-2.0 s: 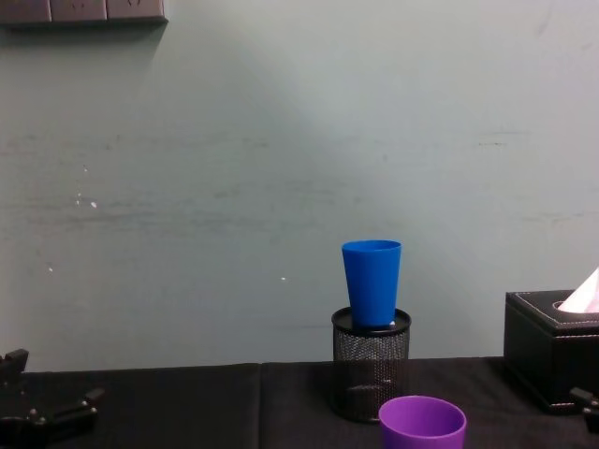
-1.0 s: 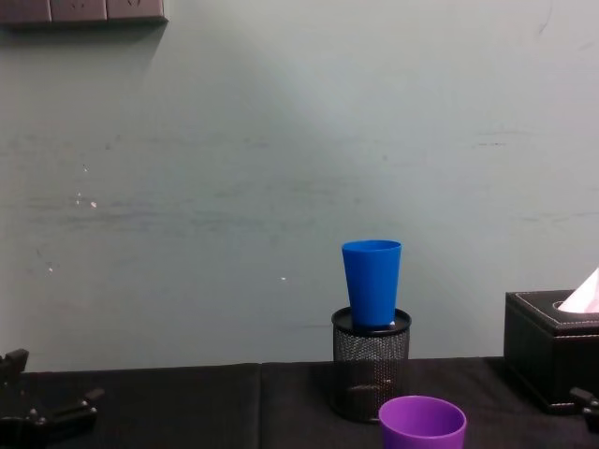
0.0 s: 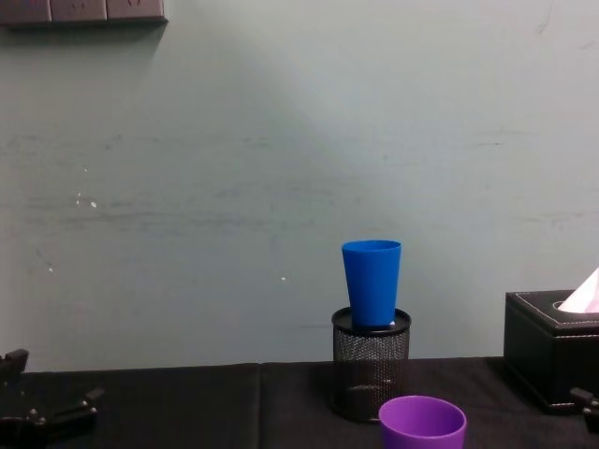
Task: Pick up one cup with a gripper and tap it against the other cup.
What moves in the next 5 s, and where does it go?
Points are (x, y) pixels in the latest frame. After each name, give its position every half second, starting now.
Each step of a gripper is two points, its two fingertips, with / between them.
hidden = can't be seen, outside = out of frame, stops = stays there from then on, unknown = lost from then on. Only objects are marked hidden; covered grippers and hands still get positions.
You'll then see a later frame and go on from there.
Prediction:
right gripper: (574, 396)/(597, 367) (572, 358)/(597, 327) (569, 343)/(597, 313) (550, 396)/(597, 357) (527, 436)/(584, 391) (492, 447)/(549, 422) (453, 447)/(516, 430) (425, 447)/(481, 422) (397, 447)/(448, 415) (382, 447)/(431, 408) (378, 447)/(429, 412)

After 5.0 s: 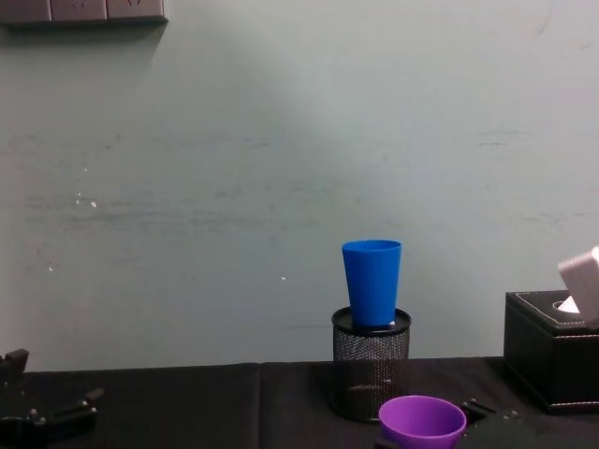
purple plastic cup: (422, 434) (419, 406) (416, 378) (413, 347) (407, 306) (405, 297) stops
right gripper: (378, 447)/(429, 412) (377, 410)/(428, 376) (375, 371)/(427, 339) (373, 331)/(425, 302) (366, 288)/(419, 263) (364, 278)/(417, 254) stops

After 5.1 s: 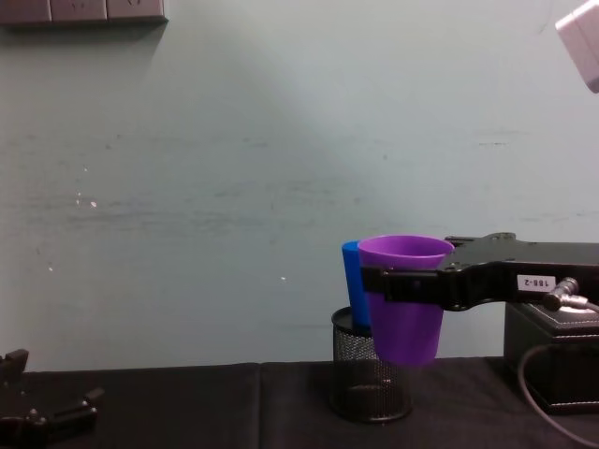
purple plastic cup: (405, 297) (400, 317) (387, 311) (381, 304) (377, 294) (373, 289) (372, 283) (371, 277) stops
right gripper: (364, 279)/(417, 254) (360, 297)/(412, 272) (352, 293)/(401, 272) (347, 287)/(393, 268) (344, 277)/(388, 260) (341, 272)/(384, 256) (341, 266)/(383, 252) (340, 260)/(382, 247) stops

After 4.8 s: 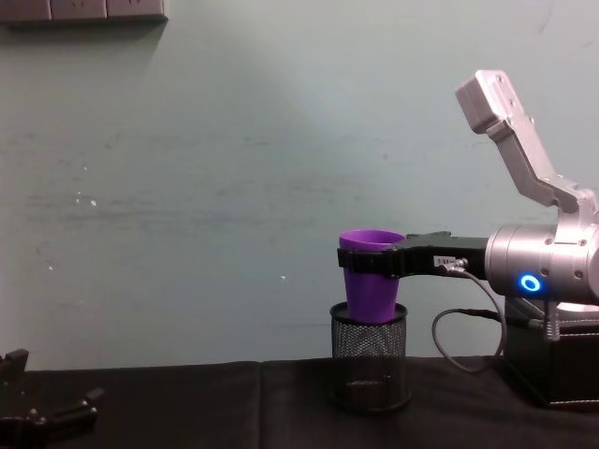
purple plastic cup: (371, 275) (371, 275) (371, 275) (371, 275) (371, 275) (371, 275) (371, 275) (371, 275) (369, 274) (370, 277) (385, 298)
right gripper: (340, 258)/(382, 245) (340, 258)/(382, 245) (340, 258)/(382, 245) (340, 258)/(382, 245) (340, 258)/(382, 245) (340, 258)/(382, 245) (340, 258)/(382, 245) (340, 258)/(382, 245) (338, 256)/(380, 243) (337, 257)/(382, 244) (351, 277)/(399, 259)

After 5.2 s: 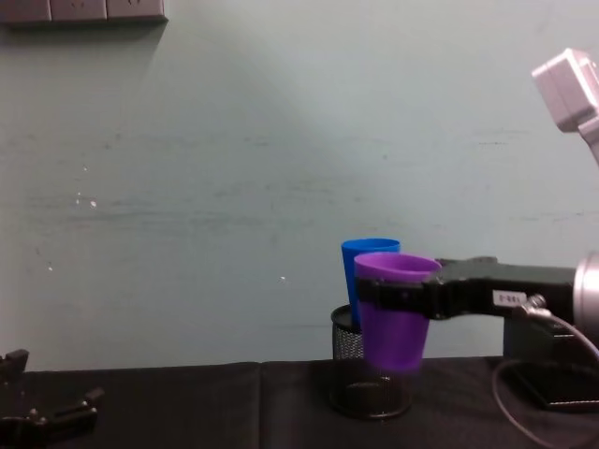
purple plastic cup: (395, 310) (412, 348) (426, 388) (430, 416) (433, 426) (433, 431) stops
right gripper: (359, 289)/(410, 268) (373, 332)/(425, 302) (385, 377)/(437, 340) (390, 414)/(443, 378) (393, 431)/(445, 396) (391, 441)/(444, 405) (389, 440)/(447, 401) (392, 413)/(454, 376) (432, 342)/(504, 316) (482, 371)/(559, 348) (486, 378)/(566, 354)

